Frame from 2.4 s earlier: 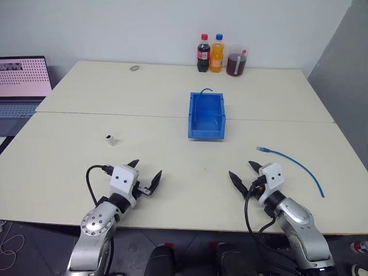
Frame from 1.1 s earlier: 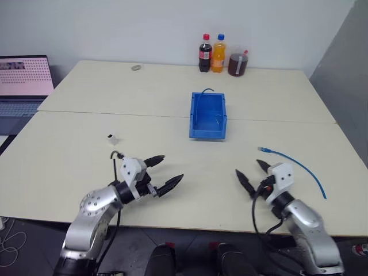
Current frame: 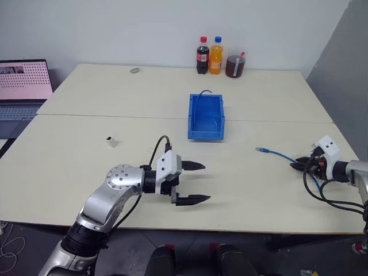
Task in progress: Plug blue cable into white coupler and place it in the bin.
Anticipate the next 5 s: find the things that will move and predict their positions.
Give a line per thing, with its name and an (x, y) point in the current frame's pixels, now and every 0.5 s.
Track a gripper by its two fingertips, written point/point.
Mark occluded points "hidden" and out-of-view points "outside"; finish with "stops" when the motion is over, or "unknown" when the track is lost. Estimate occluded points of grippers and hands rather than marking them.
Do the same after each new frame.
blue ethernet cable: (295, 163) (257, 163) (210, 164) (208, 163) (209, 164) (212, 165) (214, 166) (238, 145) (248, 133) (250, 126) (248, 125)
left gripper: (205, 167)/(210, 197) (181, 170)/(187, 195) (151, 170)/(160, 190) (156, 158)/(166, 177) (166, 158)/(173, 177) (174, 163)/(177, 175) (179, 168)/(181, 172) (191, 161)/(194, 165) (196, 158)/(199, 161) (196, 158)/(200, 161) (194, 154)/(197, 161)
right gripper: (295, 160)/(290, 164) (256, 161)/(254, 164) (209, 161)/(208, 164) (208, 159)/(207, 171) (206, 160)/(204, 175) (206, 160)/(203, 176) (208, 160)/(203, 176) (212, 171)/(206, 184) (212, 145)/(206, 151) (205, 146)/(201, 150) (201, 149)/(199, 151)

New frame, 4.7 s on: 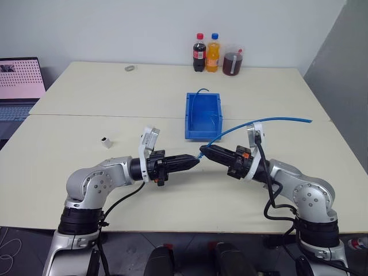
blue ethernet cable: (250, 123) (247, 126) (246, 126) (247, 125) (247, 125) (247, 125) (248, 124) (248, 124) (249, 124) (258, 124) (262, 129)
white coupler: (106, 143) (106, 143) (108, 142) (111, 140) hidden hidden hidden hidden hidden hidden (186, 162)
left gripper: (197, 158)/(200, 161) (192, 152)/(195, 160) (147, 153)/(162, 157) (99, 152)/(126, 147) (105, 146)/(129, 139) (104, 145)/(126, 138) (105, 145)/(123, 137) (108, 143)/(118, 138) (114, 142)/(121, 140) (145, 146)/(152, 149) (187, 158)/(190, 167)
right gripper: (202, 147)/(200, 149) (201, 150)/(199, 152) (202, 150)/(200, 152) (204, 148)/(202, 151) (205, 148)/(203, 151) (205, 148)/(203, 151) (206, 148)/(204, 151) (206, 148)/(204, 151) (206, 148)/(204, 150) (211, 148)/(210, 151) (215, 155)/(213, 158)

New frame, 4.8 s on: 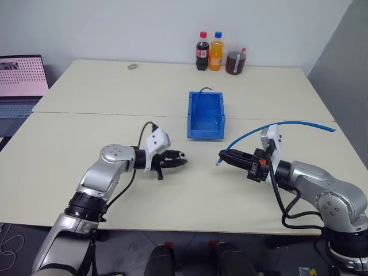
blue ethernet cable: (271, 125) (249, 136) (231, 146) (229, 148) (228, 151) (225, 152) (226, 149) (228, 146) (222, 127) (203, 108) (198, 102)
white coupler: (183, 157) (191, 171) (197, 182) (196, 182) (196, 183) (196, 183) (196, 181) (197, 179) (202, 159) (210, 136) (213, 122)
left gripper: (183, 153)/(187, 161) (191, 167)/(195, 176) (198, 178)/(201, 187) (197, 178)/(200, 188) (197, 179)/(199, 188) (196, 179)/(199, 190) (195, 177)/(196, 191) (193, 175)/(194, 193) (184, 147)/(191, 168) (175, 122)/(189, 140) (167, 107)/(185, 122)
right gripper: (221, 151)/(219, 154) (207, 161)/(205, 165) (195, 171)/(194, 175) (195, 172)/(194, 177) (195, 174)/(194, 178) (194, 174)/(193, 179) (195, 170)/(194, 175) (196, 165)/(195, 171) (209, 143)/(206, 151) (229, 118)/(222, 129) (245, 103)/(235, 120)

